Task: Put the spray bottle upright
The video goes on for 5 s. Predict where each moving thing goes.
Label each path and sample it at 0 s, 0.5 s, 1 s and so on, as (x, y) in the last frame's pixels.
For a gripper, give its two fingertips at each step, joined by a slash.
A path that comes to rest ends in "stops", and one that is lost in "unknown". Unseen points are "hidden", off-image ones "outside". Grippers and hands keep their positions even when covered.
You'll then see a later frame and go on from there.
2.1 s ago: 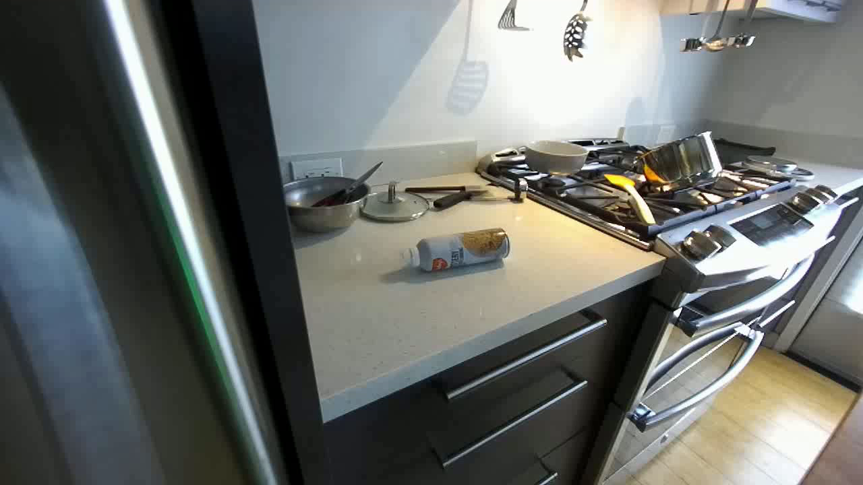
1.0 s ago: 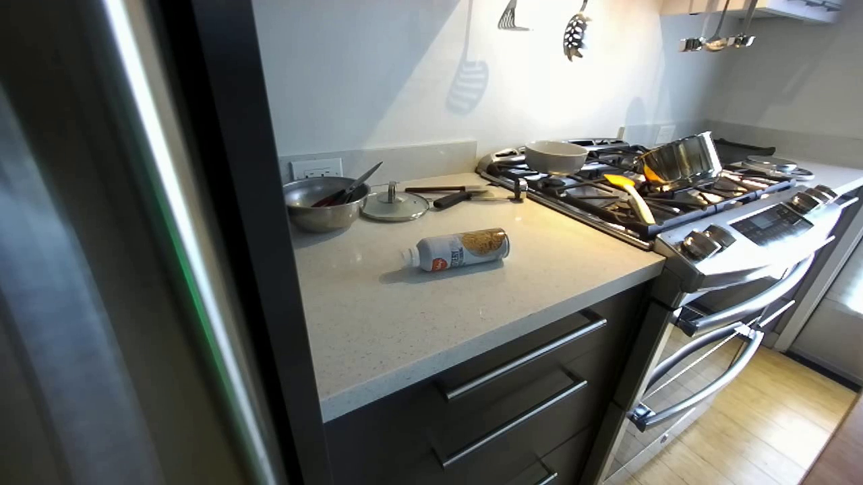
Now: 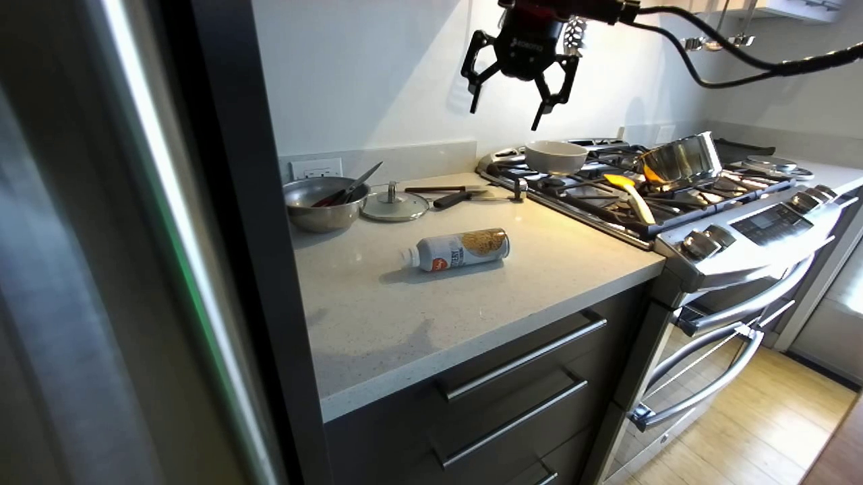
white and gold spray can: (460, 249) (460, 249) (460, 249) (460, 249) (460, 249) (461, 250) (466, 255) (466, 254) (466, 249) (463, 235) (458, 208)
gripper: (531, 129)/(476, 113) (528, 133)/(474, 117) (518, 168)/(471, 150) (493, 206)/(456, 188) (471, 232)/(439, 213) (464, 254)/(431, 236) (463, 261)/(430, 243) (456, 268)/(426, 252) (457, 268)/(433, 256) (455, 254)/(431, 242) (458, 213)/(433, 197)

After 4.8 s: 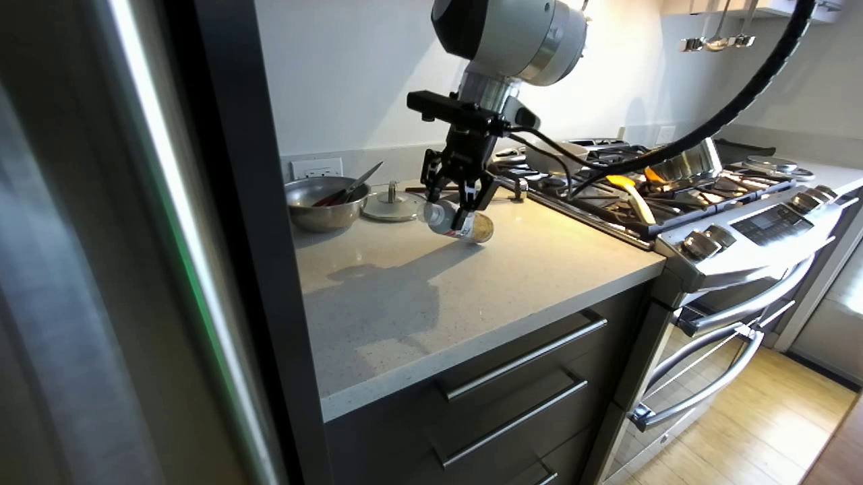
white and gold spray can: (458, 221) (459, 191) (462, 190) (473, 203) (484, 216) (494, 228) stops
gripper: (454, 230)/(429, 216) (461, 193)/(436, 174) (471, 183)/(447, 163) (496, 187)/(470, 170) (506, 202)/(482, 186) (506, 212)/(484, 196) (506, 219)/(485, 202) (525, 217)/(491, 192) (566, 214)/(521, 192) (615, 186)/(560, 173) (647, 130)/(581, 125)

